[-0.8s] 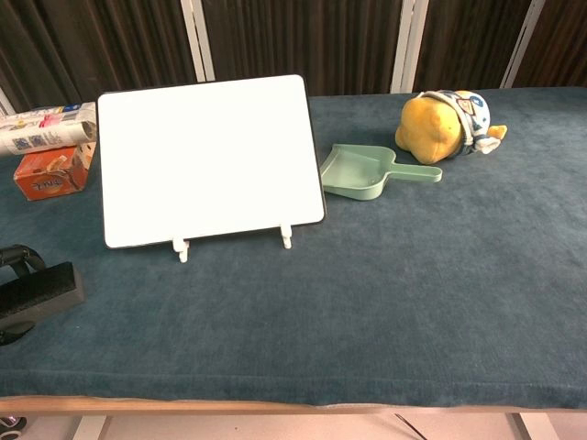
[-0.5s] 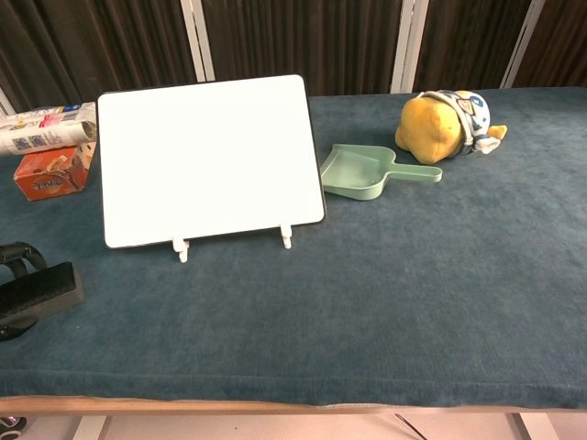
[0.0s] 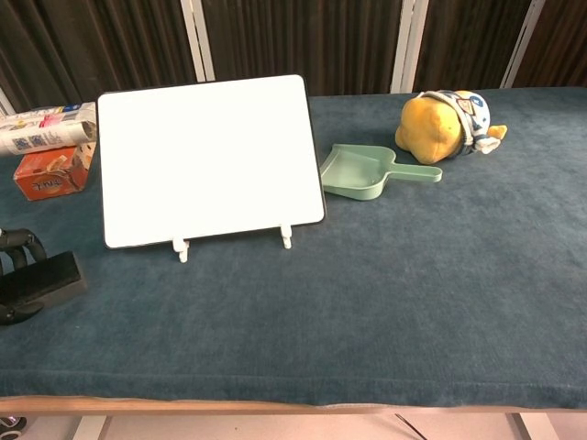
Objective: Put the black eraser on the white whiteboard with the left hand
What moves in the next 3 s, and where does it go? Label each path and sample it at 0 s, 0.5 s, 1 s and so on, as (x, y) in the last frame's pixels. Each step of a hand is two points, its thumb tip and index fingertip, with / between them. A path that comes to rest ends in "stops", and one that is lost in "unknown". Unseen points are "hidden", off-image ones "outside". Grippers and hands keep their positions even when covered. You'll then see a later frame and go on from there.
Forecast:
black eraser: (38, 283) (78, 158) (130, 142) (155, 139) (158, 142) stops
left robot hand: (40, 305)/(42, 259) (72, 188)/(80, 126) (136, 164)/(134, 115) (167, 155)/(158, 111) (183, 154)/(163, 94) (170, 148)/(139, 62) outside

